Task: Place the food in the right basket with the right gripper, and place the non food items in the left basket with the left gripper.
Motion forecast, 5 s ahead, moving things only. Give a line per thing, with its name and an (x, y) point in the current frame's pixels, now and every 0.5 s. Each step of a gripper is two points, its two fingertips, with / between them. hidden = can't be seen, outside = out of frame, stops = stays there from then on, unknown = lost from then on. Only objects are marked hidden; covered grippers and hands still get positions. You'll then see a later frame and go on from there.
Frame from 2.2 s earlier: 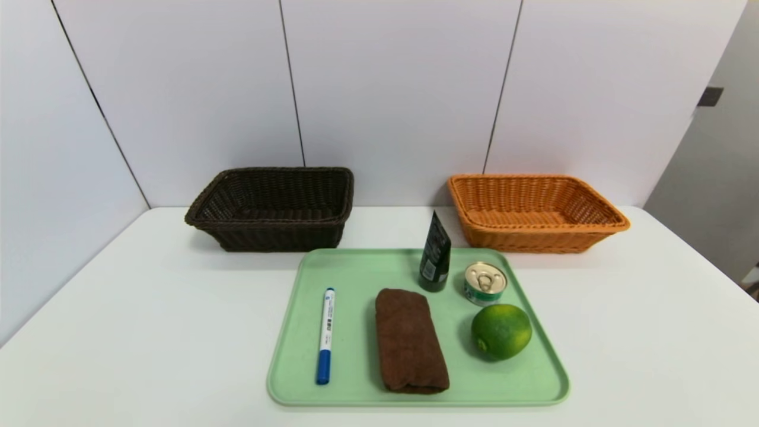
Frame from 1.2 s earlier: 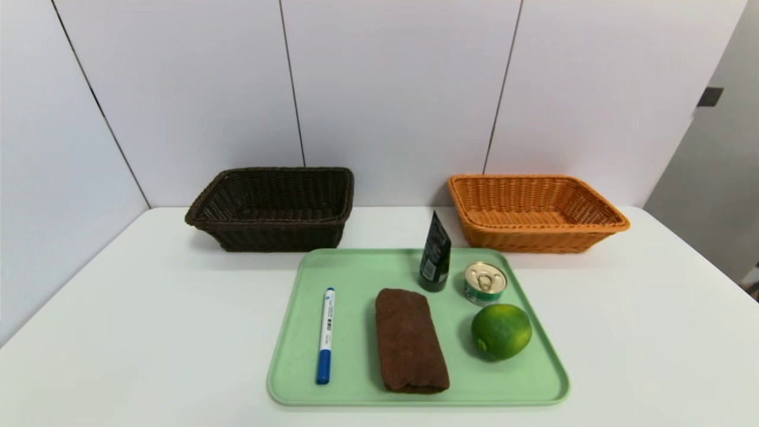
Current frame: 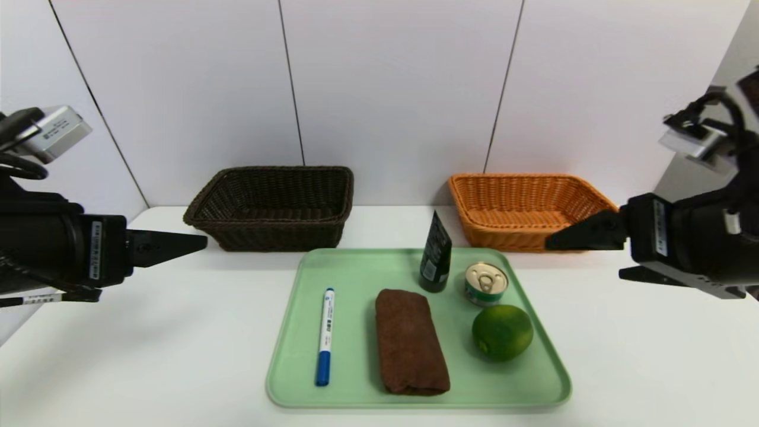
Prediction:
green citrus fruit: (502, 331) (502, 331) (503, 333) (505, 334) (506, 336) (497, 330) (495, 323) (507, 204) (535, 168) (531, 192) (525, 203)
robot's left gripper: (125, 238)/(194, 241) (182, 248)/(245, 247) (192, 247)/(254, 246) (193, 248)/(255, 247) (192, 246)/(254, 245) (193, 246)/(255, 245) (196, 247)/(258, 246) (205, 235)/(265, 224) (206, 229)/(268, 220) (224, 220)/(283, 212) (231, 221)/(289, 214)
robot's right gripper: (558, 245)/(630, 269) (495, 316)/(578, 349) (478, 311)/(553, 350) (485, 317)/(559, 356) (473, 314)/(544, 354) (479, 320)/(519, 343) (476, 315)/(517, 337) (487, 195)/(522, 214) (532, 143)/(559, 161) (527, 179)/(548, 194) (521, 191)/(542, 206)

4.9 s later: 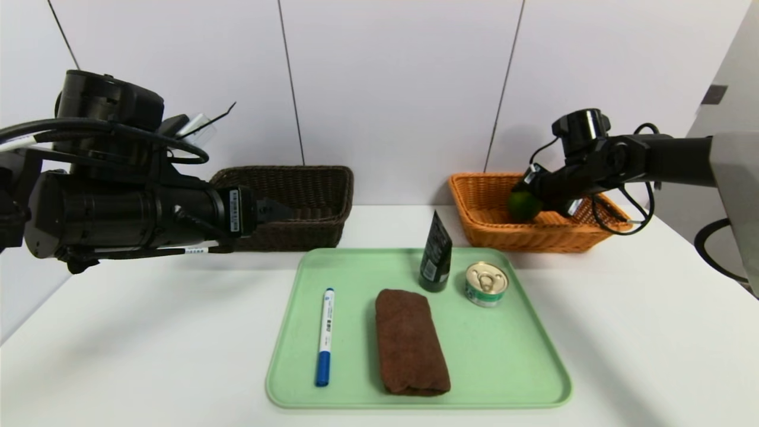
robot's left gripper: (230, 221)/(289, 213) (233, 218)/(290, 211) (231, 217)/(289, 209) (217, 220)/(278, 211) (190, 234)/(255, 226) (168, 246)/(236, 239) (155, 255)/(224, 249) (149, 259)/(218, 253) (147, 266)/(216, 261) (147, 262)/(216, 257) (144, 260)/(213, 256)
robot's right gripper: (521, 191)/(542, 206) (525, 189)/(546, 204) (524, 183)/(555, 204) (522, 161)/(562, 188) (494, 167)/(558, 199) (527, 259)/(603, 267) (518, 319)/(581, 300) (502, 317)/(560, 298) (492, 325)/(548, 306) (482, 314)/(537, 299) (478, 309)/(531, 296)

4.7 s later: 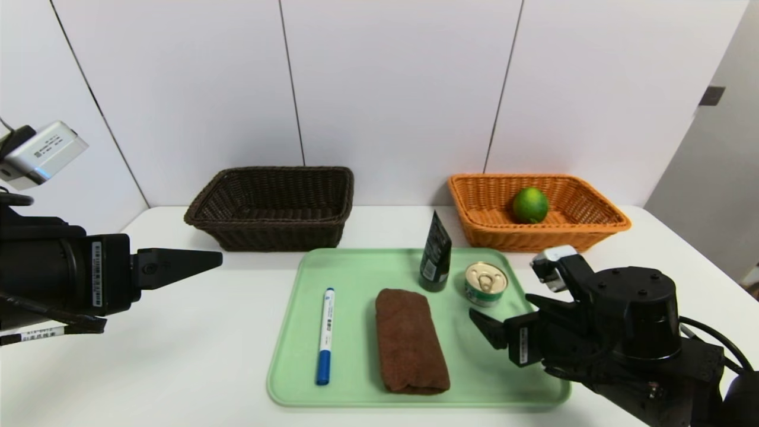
small green tin can: (485, 283) (485, 283) (485, 283) (485, 283) (485, 283) (486, 284) (489, 284) (491, 276) (502, 232) (514, 184) (514, 160)
robot's left gripper: (145, 261)/(215, 256) (144, 260)/(213, 256) (144, 263)/(213, 259) (146, 264)/(215, 261) (148, 267)/(217, 263) (149, 268)/(218, 265) (148, 269)/(217, 265) (147, 272)/(216, 269) (147, 282)/(216, 280) stops
robot's right gripper: (478, 315)/(533, 300) (475, 308)/(528, 296) (466, 304)/(517, 293) (462, 295)/(512, 286) (460, 291)/(509, 283) (459, 290)/(508, 282) (472, 292)/(500, 287) (472, 284)/(502, 279) (477, 235)/(509, 231) (499, 164)/(533, 165) (497, 166)/(527, 169)

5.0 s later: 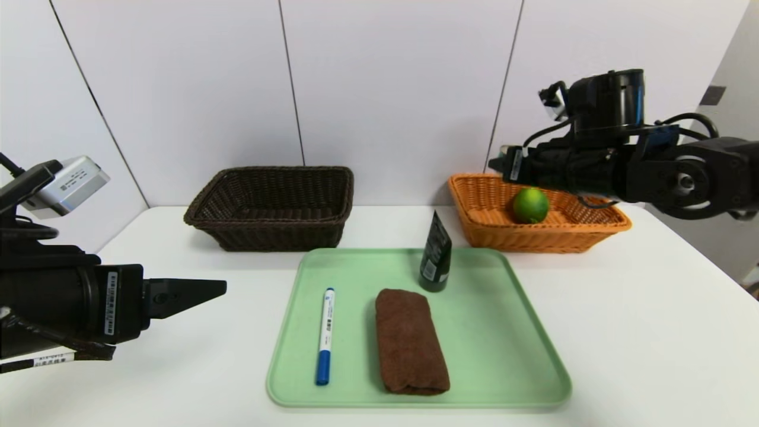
small green tin can: (514, 160) (506, 174) (498, 188) (492, 195) (490, 206) stops
robot's left gripper: (151, 286)/(219, 285) (159, 288)/(227, 287) (160, 289)/(228, 288) (161, 289)/(228, 288) (163, 288)/(231, 287) (165, 288)/(232, 287) (173, 264)/(238, 261) (236, 240)/(305, 243) (348, 242)/(423, 251) (408, 258)/(487, 272) (433, 253)/(506, 262)
robot's right gripper: (497, 166)/(527, 169) (490, 188)/(516, 192) (485, 195)/(509, 200) (480, 198)/(504, 202) (477, 202)/(507, 207) (478, 197)/(517, 203) (485, 171)/(532, 179) (528, 156)/(592, 166) (611, 186)/(691, 201) (633, 184)/(714, 205) (642, 187)/(719, 210)

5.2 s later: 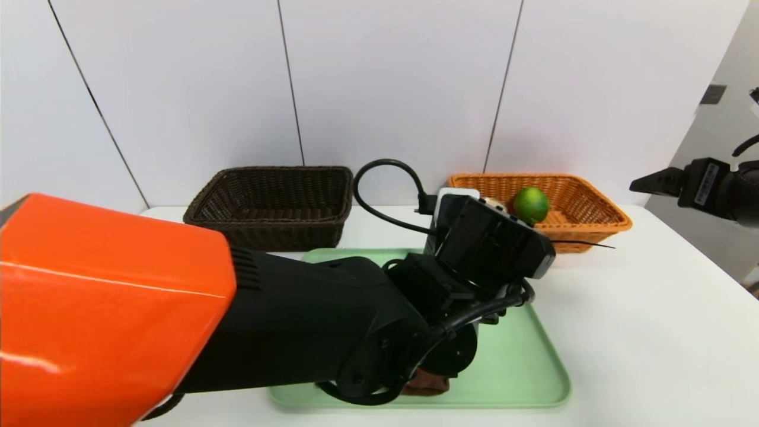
black cosmetic tube: hidden hidden hidden hidden hidden hidden hidden hidden hidden (358, 159) (257, 152)
robot's left gripper: (429, 258)/(499, 269) (432, 258)/(499, 270) (427, 257)/(491, 270) (420, 249)/(480, 259) (415, 247)/(473, 256) (409, 245)/(465, 254) (423, 243)/(454, 248) (434, 244)/(443, 246) (437, 215)/(448, 217) (358, 153)/(369, 153) (256, 145)/(265, 143)
robot's right gripper: (643, 191)/(719, 214) (642, 199)/(719, 222) (641, 201)/(718, 224) (639, 209)/(715, 232) (636, 211)/(713, 234) (629, 212)/(704, 234) stops

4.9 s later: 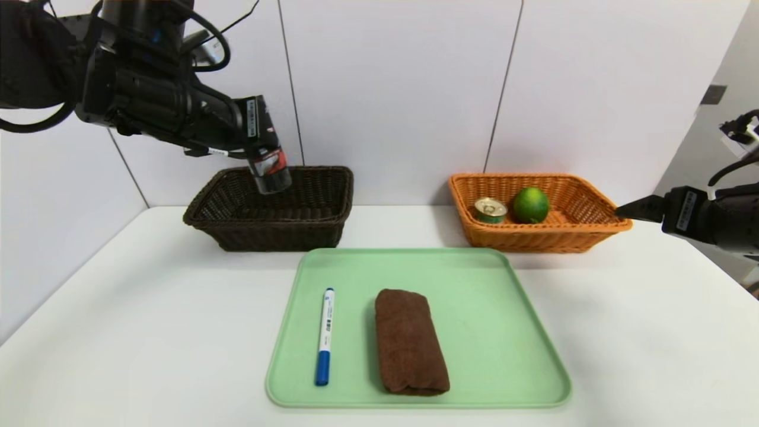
black cosmetic tube: (262, 149) (230, 166) (230, 177) (233, 183) (235, 187) (234, 187) (234, 189) (231, 197) stops
robot's left gripper: (263, 143)/(273, 141) (232, 159)/(240, 158) (229, 172)/(237, 171) (233, 180)/(241, 180) (234, 184)/(242, 183) (234, 184)/(242, 183) (235, 186)/(243, 186) (224, 185)/(250, 184) (210, 148)/(253, 146) (248, 161)/(313, 161) (315, 246)/(394, 236)
robot's right gripper: (626, 216)/(700, 238) (626, 206)/(699, 227) (626, 206)/(699, 227) (626, 206)/(699, 227) (615, 216)/(686, 228) (599, 236)/(664, 229) (598, 239)/(663, 232) (598, 243)/(662, 236) (599, 243)/(663, 237) (599, 249)/(663, 243) (601, 262)/(665, 255)

